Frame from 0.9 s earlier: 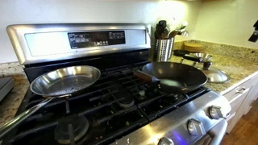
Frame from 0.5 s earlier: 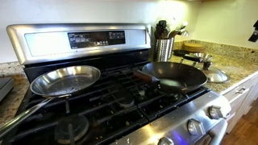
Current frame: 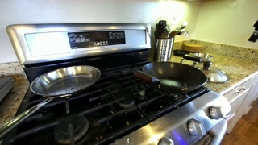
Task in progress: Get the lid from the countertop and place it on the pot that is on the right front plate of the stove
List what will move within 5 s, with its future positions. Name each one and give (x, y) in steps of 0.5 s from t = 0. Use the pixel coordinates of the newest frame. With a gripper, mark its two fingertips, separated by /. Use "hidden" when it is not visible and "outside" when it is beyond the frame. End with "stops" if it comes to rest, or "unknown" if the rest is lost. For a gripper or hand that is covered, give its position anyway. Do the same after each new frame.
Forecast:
steel lid with dark knob: (207, 73) (207, 73) (207, 73) (207, 73) (207, 73) (207, 73) (207, 73) (207, 73) (207, 73) (208, 65) (214, 51)
gripper: outside/(252, 42) outside/(246, 40) (243, 48)/(230, 49) (233, 52)/(221, 53) (230, 54)/(218, 55) (222, 58)/(211, 59) (217, 62)/(206, 63) (212, 66)/(204, 67) (209, 66)/(204, 67) (212, 58)/(207, 59) (218, 44)/(213, 45)

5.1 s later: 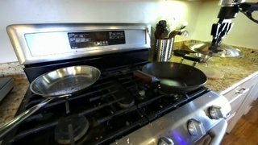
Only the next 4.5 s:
steel lid with dark knob: (215, 50) (207, 39) (188, 44) (179, 55) (178, 65) (178, 71) (177, 74) stops
gripper: (218, 42)/(214, 43) (210, 31)/(207, 32) (190, 34)/(188, 36) (179, 43)/(178, 45) (179, 54)/(180, 56) (177, 60)/(178, 63) (175, 61)/(176, 65) (174, 58)/(176, 63) (174, 58)/(176, 63) (173, 52)/(176, 57)

